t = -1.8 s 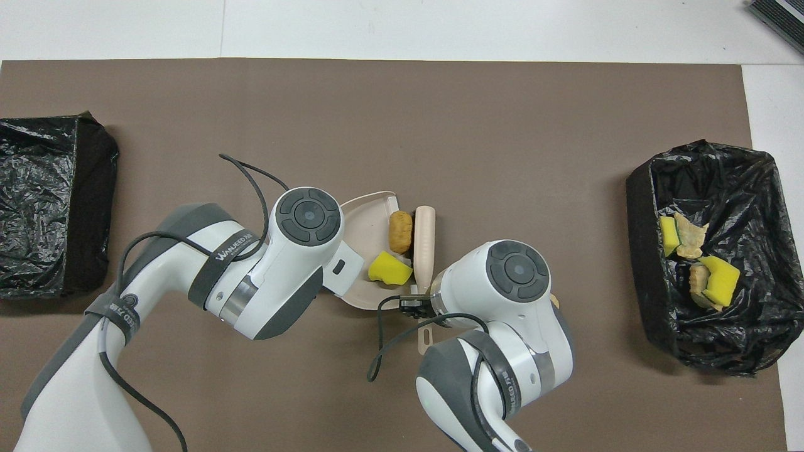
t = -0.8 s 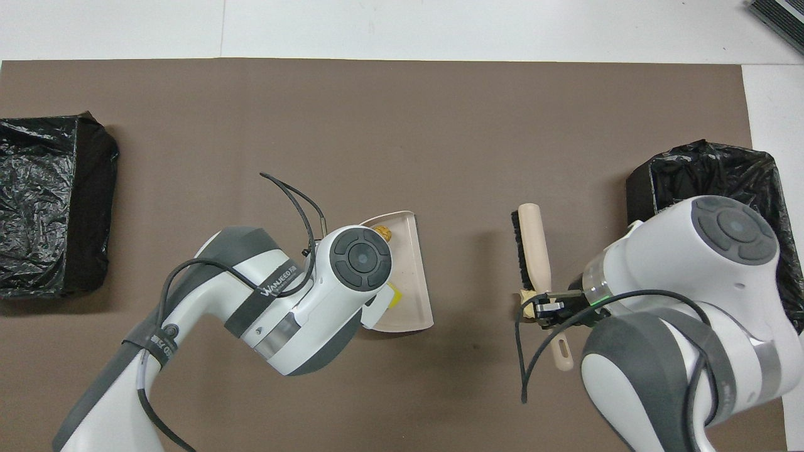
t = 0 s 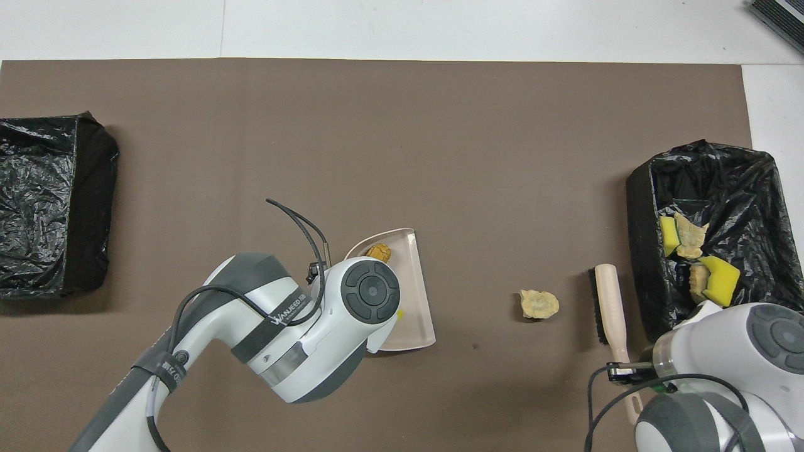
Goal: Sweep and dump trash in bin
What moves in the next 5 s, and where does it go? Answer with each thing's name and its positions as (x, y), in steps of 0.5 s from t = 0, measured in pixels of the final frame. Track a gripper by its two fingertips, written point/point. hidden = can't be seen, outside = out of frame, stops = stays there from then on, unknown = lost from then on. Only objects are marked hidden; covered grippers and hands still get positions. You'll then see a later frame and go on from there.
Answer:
beige dustpan: (377, 294) (377, 294) (375, 293) (370, 285) (359, 271) (319, 251) (249, 226) (133, 192) (14, 182) (4, 201) hidden
beige hand brush: (617, 338) (581, 357) (525, 344) (455, 342) (420, 339) (421, 329) (441, 315) (427, 330) (377, 335) (365, 316) (364, 333)
brown oval nugget: (374, 257) (374, 257) (373, 256) (371, 251) (363, 241) (326, 221) (256, 194) (135, 158) (9, 146) hidden hidden
yellow sponge piece: (383, 309) (383, 309) (382, 308) (381, 303) (361, 282) (316, 261) (245, 238) (130, 209) (5, 197) hidden hidden
pale pastry scrap: (539, 304) (539, 304) (493, 302) (427, 305) (389, 302) (347, 288) (278, 267) (167, 235) (41, 226) hidden hidden
robot's left gripper: (314, 312)/(312, 296) (313, 312)/(311, 296) (311, 311)/(309, 296) (311, 306)/(308, 290) (305, 291)/(303, 275) (287, 274)/(286, 258) (211, 247)/(211, 230) (41, 214)/(38, 195) outside outside outside
robot's right gripper: (632, 378)/(618, 378) (592, 398)/(578, 397) (534, 382)/(521, 381) (462, 380)/(450, 379) (417, 384)/(406, 383) (435, 371)/(422, 371) (465, 352)/(451, 354) (438, 379)/(423, 380) (387, 369)/(373, 370) (376, 346)/(362, 347) (365, 373)/(352, 373)

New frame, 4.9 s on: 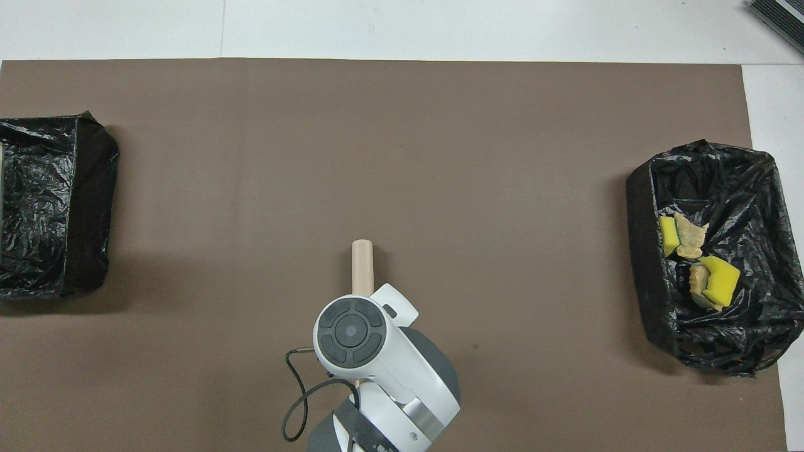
beige dustpan: hidden hidden hidden (16, 187) (170, 189) (306, 201) (351, 211) (366, 217) stops
beige hand brush: (362, 323) (368, 355) (371, 380) stops
robot's left gripper: outside outside outside outside (157, 229)/(148, 214) (280, 255)/(265, 248) (348, 267)/(332, 265) (370, 268)/(354, 267) (367, 249)/(330, 249) (258, 232)/(204, 227) (168, 247)/(104, 238)
robot's right gripper: (371, 353)/(357, 354) (374, 422)/(360, 423) (384, 422)/(367, 423) (431, 371)/(377, 373) (525, 288)/(469, 294) (643, 243)/(588, 253) (754, 220)/(691, 224) outside/(748, 221) outside/(742, 216) (791, 218)/(720, 216) (791, 218)/(720, 216)

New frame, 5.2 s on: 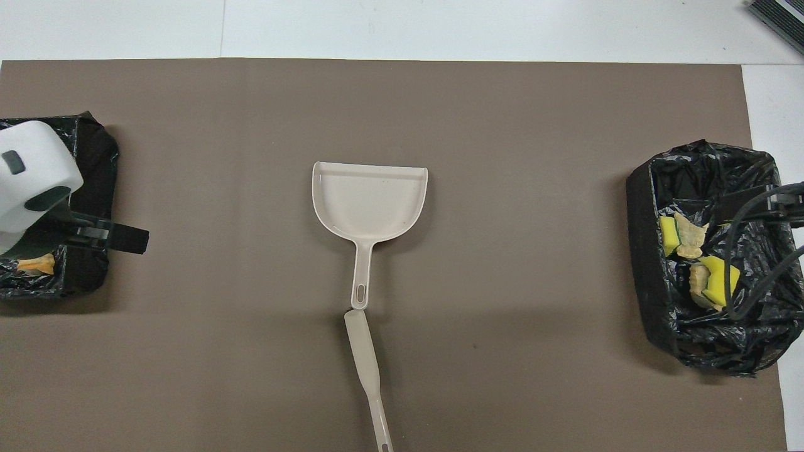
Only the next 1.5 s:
robot's left gripper: (132, 240)/(62, 228) (122, 218)/(52, 207) (120, 217)/(49, 205) (106, 217)/(36, 204)

